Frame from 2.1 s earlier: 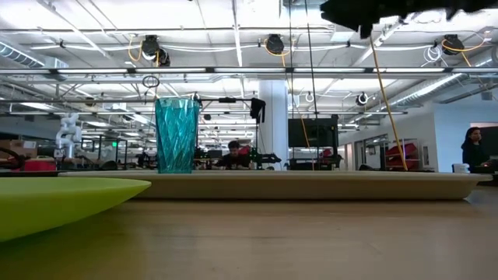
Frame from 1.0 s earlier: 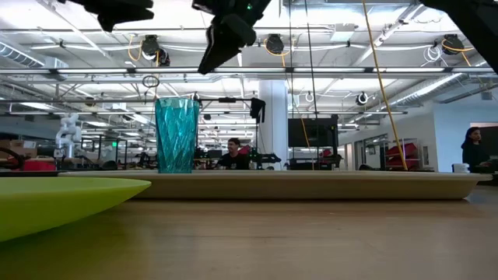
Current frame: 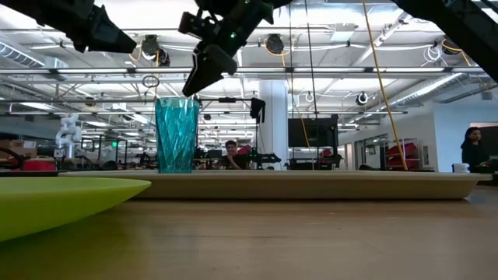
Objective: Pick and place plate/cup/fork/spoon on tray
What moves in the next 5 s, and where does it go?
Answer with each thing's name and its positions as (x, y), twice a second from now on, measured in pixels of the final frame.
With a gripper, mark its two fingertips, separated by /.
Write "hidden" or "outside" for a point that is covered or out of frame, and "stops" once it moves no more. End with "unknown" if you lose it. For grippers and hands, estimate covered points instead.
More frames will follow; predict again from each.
teal faceted cup: (177, 135) (177, 135) (213, 123) (249, 111) (285, 112) (321, 126) (337, 133) (334, 135) (330, 136) stops
robot's left gripper: (135, 52)/(138, 47) (135, 52)/(138, 48) (135, 53)/(138, 49) (132, 59)/(135, 55) (132, 58)/(135, 53) (132, 61)/(135, 55) (144, 56)/(147, 50) (146, 59)/(149, 53) stops
robot's right gripper: (198, 86)/(197, 85) (198, 96)/(198, 95) (206, 102)/(206, 102) (234, 67)/(234, 67) (287, 76)/(287, 76) (323, 88)/(323, 88) (332, 96)/(332, 96) (329, 98)/(329, 98) (327, 97)/(329, 99) (324, 93)/(327, 97) (318, 41)/(320, 51)

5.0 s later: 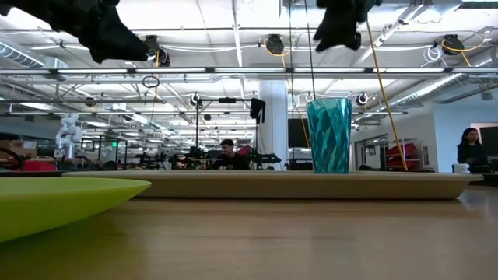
lime green plate: (47, 205) (47, 205) (47, 205) (47, 205) (47, 205) (47, 204) (48, 202) (40, 194) (74, 51) (218, 112) (227, 139)
robot's left gripper: (149, 58)/(150, 51) (159, 71)/(158, 62) (77, 58)/(70, 33) (16, 100)/(16, 70) outside outside outside outside (8, 102)/(8, 101) (162, 112)/(162, 112) (171, 147)/(171, 147)
robot's right gripper: (318, 41)/(320, 51) (341, 9)/(341, 24) (349, 50)/(347, 61) (354, 40)/(349, 51) (354, 32)/(350, 43) (352, 28)/(348, 40) (353, 28)/(348, 40) (353, 28)/(349, 40) (353, 28)/(348, 40) (347, 22)/(341, 33) outside/(325, 10)

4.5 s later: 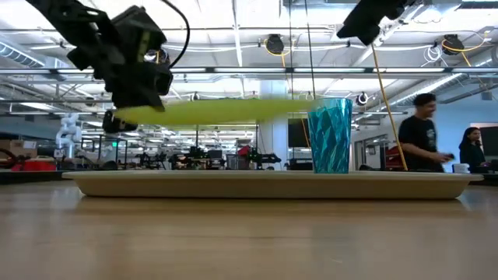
lime green plate: (218, 112) (227, 139) (233, 159) (233, 164) (241, 161) (248, 164) (253, 179) stops
robot's left gripper: (162, 112)/(162, 112) (171, 147)/(171, 147) (179, 151)/(180, 148) (185, 150)/(189, 141) (194, 146)/(199, 138) (201, 142)/(206, 134) (203, 138)/(207, 130) (160, 149)/(160, 146) (156, 160)/(154, 159) (163, 160)/(158, 159) (168, 168)/(163, 169)
robot's right gripper: (347, 22)/(341, 33) outside/(325, 10) (331, 9)/(326, 19) (331, 8)/(326, 18) (331, 8)/(326, 18) (331, 8)/(326, 18) (332, 9)/(326, 18) (329, 23)/(324, 31) stops

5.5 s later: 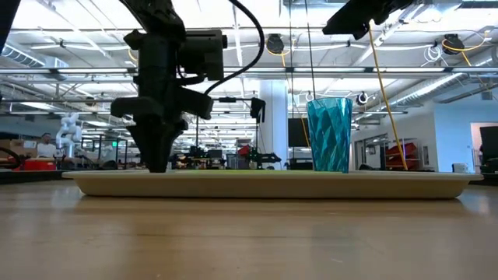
lime green plate: (254, 179) (274, 179) stops
robot's left gripper: (162, 173)/(156, 173) (181, 175)/(176, 176) (146, 172)/(139, 173) (142, 172)/(137, 173) (138, 174)/(131, 174) (154, 173)/(146, 175) (153, 172)/(145, 174) (158, 172)/(151, 174) (166, 167)/(160, 170) (215, 112)/(215, 112) (263, 60)/(265, 58)
robot's right gripper: (330, 22)/(327, 30) (333, 16)/(329, 24) (339, 40)/(337, 46) (373, 72)/(371, 77) (400, 100)/(403, 104) (404, 141)/(410, 147) (406, 159)/(413, 165) (401, 158)/(407, 163) (403, 151)/(408, 157) (425, 110)/(430, 121) (394, 84)/(388, 99)

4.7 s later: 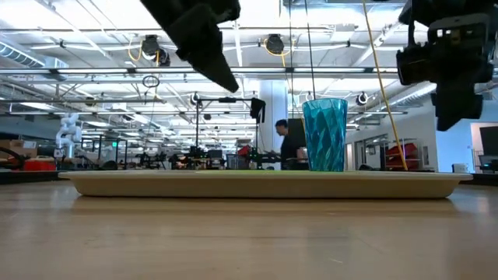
robot's left gripper: (236, 89)/(236, 88) (262, 64)/(264, 61) (269, 56)/(272, 53) (268, 31)/(270, 27) (263, 38)/(263, 34) (256, 52)/(255, 48) (255, 53)/(254, 50) (251, 59)/(249, 55) stops
robot's right gripper: (436, 104)/(439, 117) (373, 58)/(367, 75) (402, 13)/(395, 36) outside outside outside outside outside outside outside outside

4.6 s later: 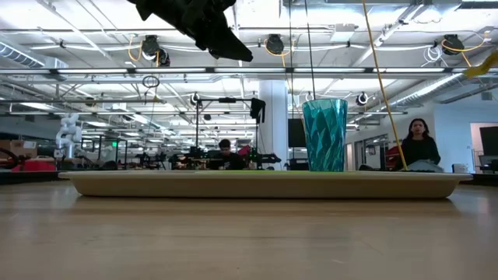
robot's right gripper: outside outside outside outside outside outside outside outside outside outside (483, 92)/(489, 93)

